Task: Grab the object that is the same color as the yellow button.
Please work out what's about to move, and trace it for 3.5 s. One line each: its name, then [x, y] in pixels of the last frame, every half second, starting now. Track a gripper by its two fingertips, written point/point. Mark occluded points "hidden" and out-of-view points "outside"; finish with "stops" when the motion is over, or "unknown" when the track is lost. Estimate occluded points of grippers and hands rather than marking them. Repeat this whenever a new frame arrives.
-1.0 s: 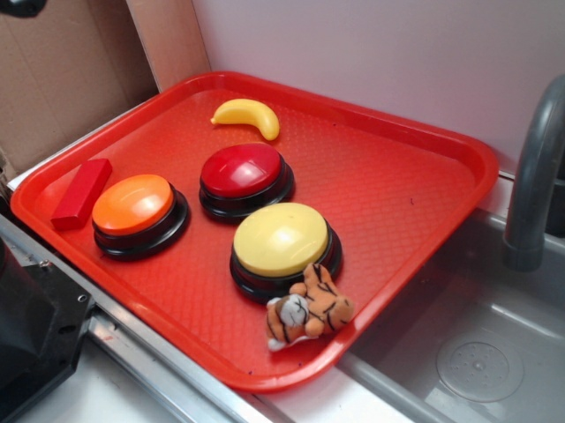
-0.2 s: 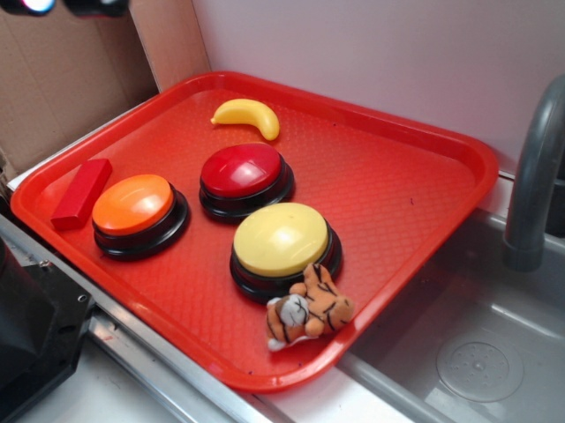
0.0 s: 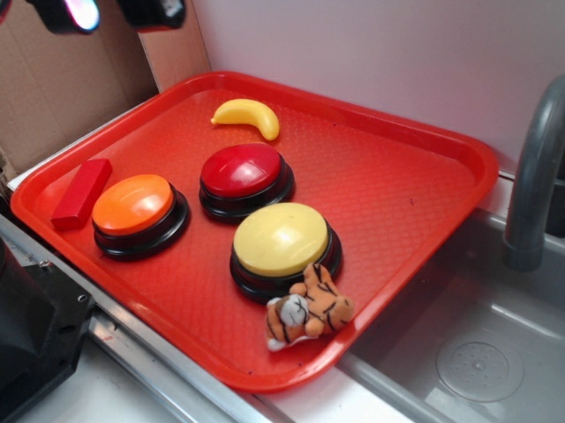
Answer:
yellow toy banana: [249, 115] [249, 115] [249, 115] [249, 115] [250, 115] [248, 101] [226, 53] [204, 8]
robot's right gripper: [103, 40]/[171, 34] [191, 90]/[258, 76] [231, 117]/[289, 101] [235, 131]/[289, 114] [243, 132]/[280, 121] [238, 124]/[273, 122] [238, 79]/[273, 84] [200, 4]/[234, 2]

